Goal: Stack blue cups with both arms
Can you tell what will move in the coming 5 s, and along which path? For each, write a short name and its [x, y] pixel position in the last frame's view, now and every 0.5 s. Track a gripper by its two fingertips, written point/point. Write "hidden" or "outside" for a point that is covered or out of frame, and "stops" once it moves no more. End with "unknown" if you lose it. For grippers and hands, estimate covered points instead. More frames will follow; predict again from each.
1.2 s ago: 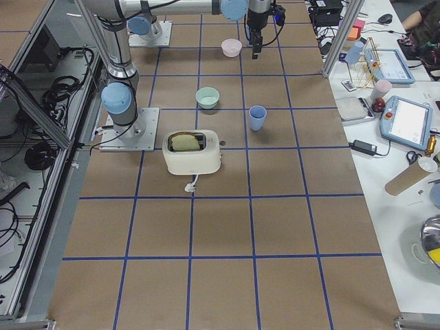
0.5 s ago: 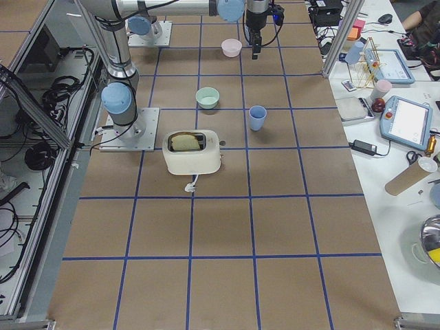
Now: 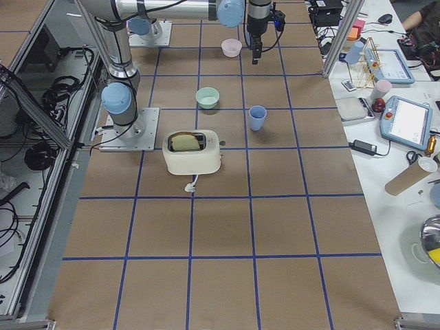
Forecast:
blue cup: [257, 118] [257, 118] [257, 118] [258, 117] [259, 114] [260, 111] [262, 105] [263, 92] [265, 79] [263, 65] [261, 51]
blue cup: hidden hidden hidden [251, 35] hidden hidden hidden hidden [260, 67] stops
right gripper: [255, 64]/[255, 58] [260, 94]/[260, 88] [261, 115]/[260, 109] [260, 126]/[260, 120] [262, 121]/[261, 116] [263, 116]/[262, 112] [264, 109]/[264, 105] [266, 95]/[265, 91] [266, 81]/[266, 78] [264, 66]/[263, 63] [261, 51]/[261, 47]
left gripper: outside [256, 25]/[256, 20] [254, 31]/[254, 26] [253, 40]/[253, 35] [256, 47]/[256, 43] [259, 54]/[259, 51] [262, 60]/[262, 56] [262, 59]/[262, 54] [261, 58]/[261, 53] outside outside

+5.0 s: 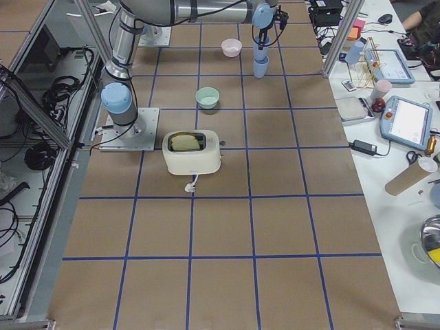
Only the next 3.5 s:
blue cup: [261, 49] [262, 53] [261, 58] stops
right gripper: [261, 49]/[261, 46] [262, 53]/[262, 49] [262, 56]/[262, 52] [261, 58]/[261, 54] [261, 61]/[261, 55] [258, 58]/[258, 52] [256, 55]/[256, 50] [254, 53]/[254, 47]

